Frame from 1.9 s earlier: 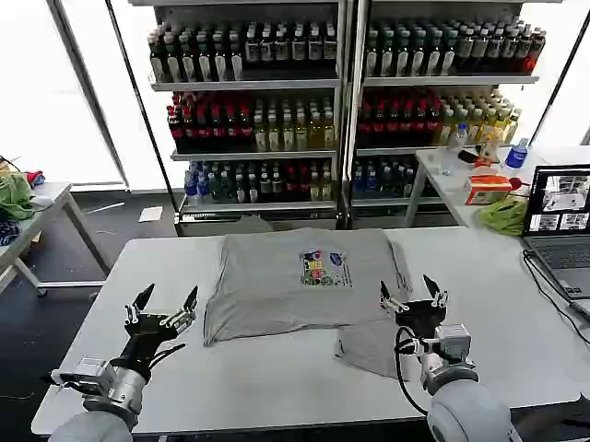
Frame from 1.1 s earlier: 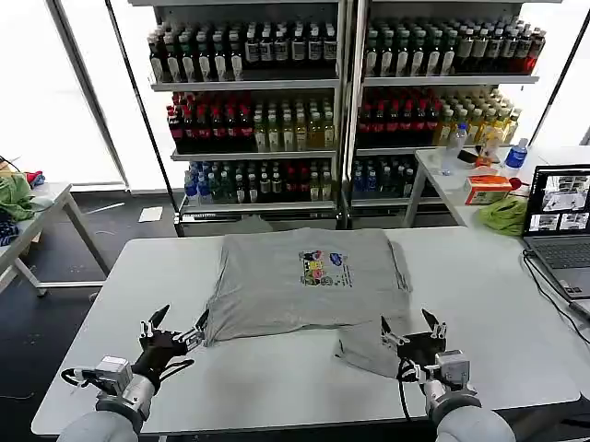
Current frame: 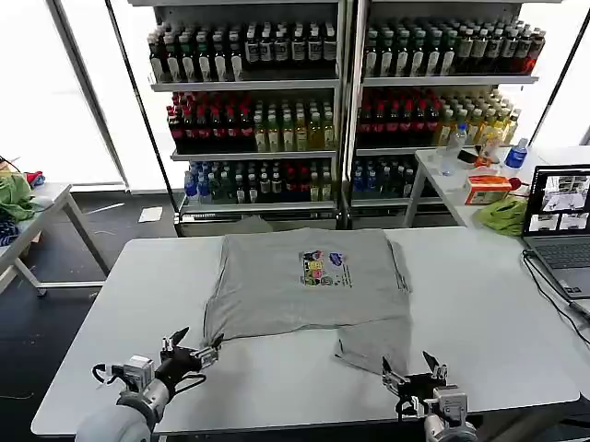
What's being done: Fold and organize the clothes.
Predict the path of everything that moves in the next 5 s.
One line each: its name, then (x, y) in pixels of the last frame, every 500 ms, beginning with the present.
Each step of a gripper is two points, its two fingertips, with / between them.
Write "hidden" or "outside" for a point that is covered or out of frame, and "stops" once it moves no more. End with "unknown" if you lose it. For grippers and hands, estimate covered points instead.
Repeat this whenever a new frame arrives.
gray printed T-shirt: (313, 289) (313, 289) (313, 289) (314, 289) (315, 289) (315, 287) (313, 281) (312, 272) (310, 264) stops
robot's left gripper: (192, 327)/(223, 333) (200, 325)/(229, 331) (208, 330)/(231, 336) (218, 339)/(218, 339) (223, 340)/(223, 340) (223, 325)/(223, 325) (221, 304)/(221, 304) (222, 286)/(222, 286) (225, 269)/(225, 269) (229, 264)/(236, 265) (215, 261)/(241, 262)
robot's right gripper: (385, 363)/(419, 358) (383, 364)/(417, 361) (381, 367)/(413, 364) (393, 369)/(393, 369) (394, 371)/(394, 371) (395, 352)/(395, 352) (395, 313)/(395, 313) (393, 271)/(393, 271) (388, 240)/(388, 240) (378, 241)/(389, 241) (362, 234)/(390, 237)

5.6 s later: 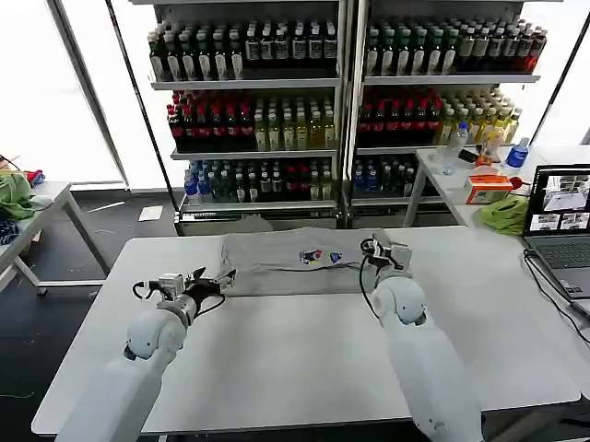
gray printed T-shirt: (311, 263) (311, 263) (311, 263) (311, 263) (311, 263) (311, 264) (313, 265) (315, 269) (317, 279) (318, 295) (320, 313)
robot's left gripper: (208, 268)/(235, 269) (202, 273)/(230, 276) (206, 275)/(233, 279) (202, 282)/(229, 285) (204, 290)/(230, 293) (222, 293)/(222, 293) (225, 291)/(225, 291) (224, 288)/(224, 288) (214, 295)/(214, 295) (210, 326)/(210, 326) (205, 356)/(212, 357)
robot's right gripper: (371, 248)/(399, 250) (388, 262)/(417, 263) (396, 271)/(425, 272) (392, 275)/(421, 276) (394, 284)/(420, 286) (405, 293)/(405, 293) (403, 298)/(403, 298) (407, 303)/(407, 303) (413, 302)/(413, 302) (419, 323)/(419, 323) (421, 343)/(434, 342)

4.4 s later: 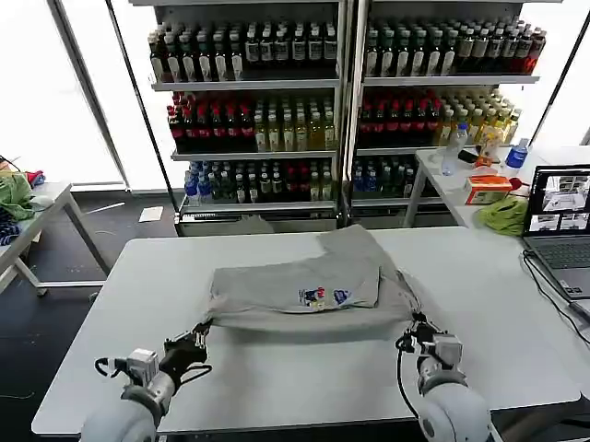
gray printed T-shirt: (318, 291) (319, 309) (321, 327) stops
robot's left gripper: (211, 321)/(211, 321) (210, 353)/(210, 353) (193, 369)/(227, 374) (191, 368)/(225, 374) (185, 316)/(219, 324) (188, 268)/(219, 276) (195, 250)/(223, 255) (194, 260)/(220, 262) (196, 277)/(222, 280) (201, 291)/(228, 295) (200, 292)/(226, 296)
robot's right gripper: (416, 318)/(416, 318) (425, 339)/(425, 339) (419, 355)/(456, 353) (431, 348)/(469, 349) (430, 293)/(466, 294) (409, 228)/(441, 228) (388, 196)/(417, 194) (372, 209)/(399, 206) (359, 219)/(384, 217) (357, 231)/(382, 229) (356, 235)/(381, 233)

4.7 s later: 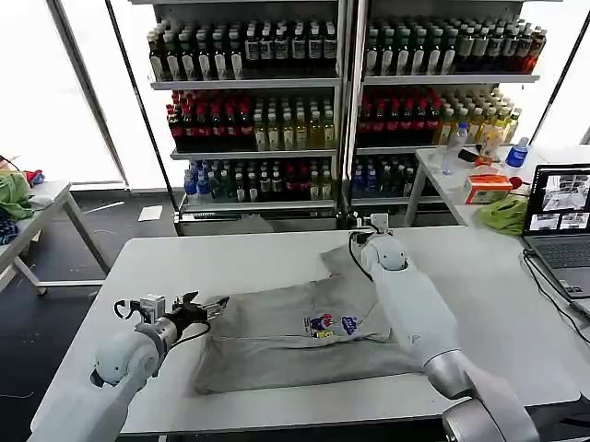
gray printed T-shirt: (321, 331) (321, 331) (321, 331) (321, 331) (321, 331) (322, 330) (321, 329) (318, 327) (316, 329) (317, 337) (318, 344)
robot's left gripper: (201, 291)/(227, 296) (201, 293)/(227, 297) (201, 295)/(226, 298) (201, 297)/(227, 300) (217, 303)/(217, 303) (222, 304)/(222, 304) (218, 293)/(218, 293) (214, 290)/(214, 290) (215, 295)/(215, 295) (216, 308)/(216, 308) (217, 324)/(217, 324)
robot's right gripper: (357, 234)/(382, 232) (355, 236)/(380, 235) (354, 242)/(379, 241) (353, 247)/(378, 246) (366, 251)/(366, 251) (366, 254)/(366, 254) (368, 248)/(368, 248) (374, 232)/(374, 232) (391, 244)/(391, 244) (397, 287)/(397, 287) (401, 327)/(401, 327)

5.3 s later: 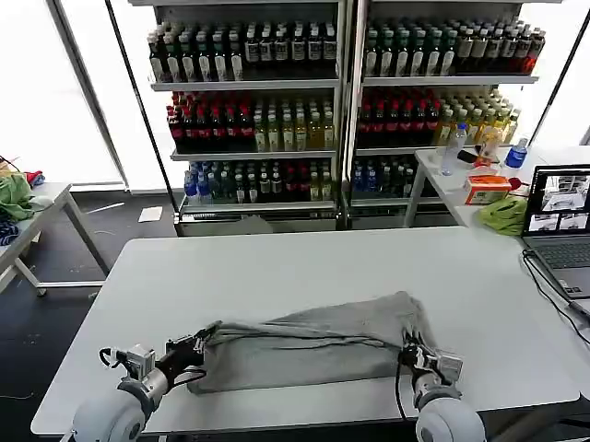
robot's left gripper: (213, 327)/(214, 327) (197, 324)/(225, 333) (209, 331)/(235, 340) (216, 337)/(241, 348) (218, 347)/(242, 359) (224, 348)/(247, 361) (220, 347)/(248, 364) (193, 321)/(223, 328) (196, 337)/(226, 339) (205, 348)/(229, 350) (214, 353)/(214, 353)
robot's right gripper: (409, 337)/(409, 337) (412, 339)/(415, 339) (413, 339)/(417, 340) (415, 337)/(420, 338) (398, 332)/(429, 337) (399, 313)/(431, 318) (407, 302)/(439, 307) stops

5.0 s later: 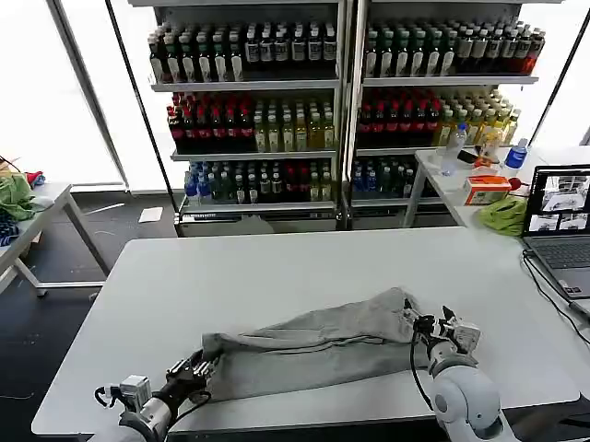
gray printed T-shirt: (319, 351) (315, 352) (258, 339) (145, 319) (154, 324) (179, 327) (184, 331) stops
robot's left gripper: (214, 353)/(214, 353) (212, 353)/(212, 353) (153, 317)/(153, 317) (39, 266)/(39, 266) (98, 270)/(98, 270) (176, 294)/(176, 294) (213, 299)/(227, 304) (218, 305)/(245, 314) (204, 286)/(232, 290) (156, 281)/(185, 280) (139, 295)/(167, 293)
robot's right gripper: (407, 301)/(439, 306) (409, 298)/(441, 303) (406, 292)/(438, 297) (408, 287)/(440, 292) (413, 288)/(446, 294) (421, 292)/(455, 298) (420, 299)/(454, 306) (415, 297)/(449, 303) stops

